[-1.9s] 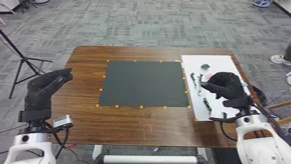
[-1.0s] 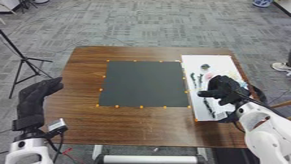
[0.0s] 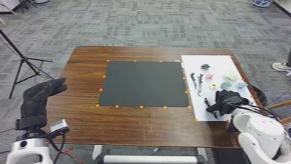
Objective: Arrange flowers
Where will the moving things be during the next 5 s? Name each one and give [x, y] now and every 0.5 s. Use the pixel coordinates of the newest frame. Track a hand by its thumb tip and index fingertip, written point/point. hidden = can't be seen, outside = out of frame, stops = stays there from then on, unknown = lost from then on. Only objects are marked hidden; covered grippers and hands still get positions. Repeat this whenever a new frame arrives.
short dark green leafy stem: [211, 108] [212, 110] [206, 109] [206, 109] [206, 109] [206, 110] [205, 110] [206, 108] [199, 96] [170, 85] [152, 88]
left robot hand: [53, 83]/[66, 79] [54, 83]/[67, 79] [54, 84]/[66, 80] [53, 84]/[65, 80] [53, 84]/[65, 80] [54, 85]/[66, 81] [56, 85]/[67, 81] [57, 86]/[68, 81] [51, 86]/[63, 82] [30, 85]/[46, 82] [38, 81]/[54, 79]
right robot hand: [206, 110]/[216, 102] [208, 110]/[212, 107] [203, 105]/[208, 104] [197, 105]/[205, 102] [194, 105]/[204, 102] [197, 107]/[204, 104] [199, 108]/[204, 107] [201, 107]/[205, 106] [194, 95]/[198, 95] [165, 84]/[169, 85] [148, 87]/[152, 87]

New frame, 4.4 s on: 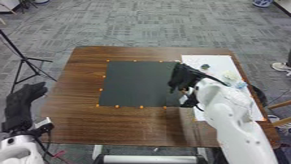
short dark green leafy stem: [174, 85] [156, 87] [138, 90] [121, 92] [120, 94] [119, 95] stops
left robot hand: [29, 86]/[45, 83] [36, 81]/[52, 79] [43, 77]/[59, 76] [51, 73]/[66, 72] [56, 76]/[71, 75] [61, 79]/[76, 79] [64, 81]/[79, 81] [64, 81]/[79, 82] [59, 84]/[71, 83] stops
right robot hand: [169, 84]/[173, 84] [151, 86]/[155, 87] [134, 89]/[138, 89] [117, 92]/[121, 91] [117, 92]/[121, 92] [117, 93]/[121, 93] [115, 90]/[120, 89] [106, 72]/[114, 71] [161, 55]/[165, 43] [204, 70]/[212, 61] [224, 88]/[234, 83]

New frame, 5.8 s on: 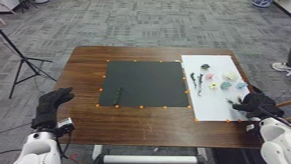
three-branched green sprig: [241, 107] [238, 106] [233, 95] [197, 82] [162, 82] [146, 86] [138, 90] [136, 93] [136, 96] [135, 99] [135, 99]
left robot hand: [62, 90]/[73, 89] [63, 90]/[73, 89] [63, 90]/[74, 89] [62, 89]/[73, 88] [65, 88]/[76, 87] [68, 87]/[79, 86] [71, 87]/[81, 86] [73, 87]/[82, 85] stops
right robot hand: [233, 106]/[242, 102] [232, 105]/[237, 101] [231, 94]/[232, 90] [197, 79]/[198, 76] [161, 77]/[161, 73] [145, 81]/[144, 77] [137, 85]/[136, 82] [135, 88]/[134, 85] [135, 91]/[134, 87] [134, 91]/[133, 87] [137, 90]/[137, 86]

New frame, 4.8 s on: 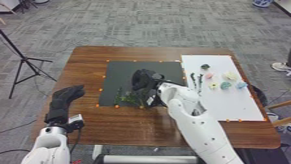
right robot hand: [134, 88]/[133, 85] [142, 93]/[143, 88] [143, 104]/[143, 98] [138, 107]/[138, 100] [137, 106]/[136, 98] [136, 106]/[136, 99] [134, 105]/[133, 98] [130, 103]/[128, 96] [131, 102]/[129, 94] [139, 102]/[139, 95] [143, 105]/[143, 96]

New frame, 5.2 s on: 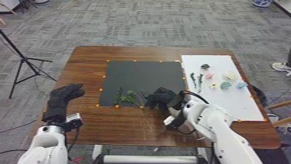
left robot hand: [72, 85]/[83, 84] [72, 84]/[84, 84] [72, 84]/[83, 84] [72, 84]/[84, 85] [72, 83]/[85, 85] [72, 83]/[83, 82] [74, 83]/[85, 82] [72, 83]/[83, 82] [66, 83]/[77, 82] [57, 83]/[69, 82] [58, 84]/[71, 83]
right robot hand: [145, 106]/[145, 97] [138, 104]/[136, 96] [137, 92]/[138, 84] [118, 96]/[121, 91] [120, 107]/[124, 99] [125, 98]/[130, 92] [126, 95]/[130, 89] [127, 79]/[130, 74] [150, 73]/[156, 68] [190, 80]/[200, 74] [191, 79]/[201, 73]

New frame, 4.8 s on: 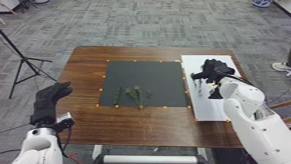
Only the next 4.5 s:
forked dark green sprig: [197, 83] [197, 83] [196, 83] [189, 82] [179, 73] [173, 79] [167, 85] [161, 92] stops
right robot hand: [191, 77]/[202, 71] [190, 83]/[199, 77] [192, 84]/[195, 81] [191, 84]/[192, 81] [183, 75]/[185, 73] [177, 82]/[179, 79] [171, 88]/[172, 85] [165, 94]/[166, 92] [170, 91]/[170, 87] [174, 88]/[173, 82]

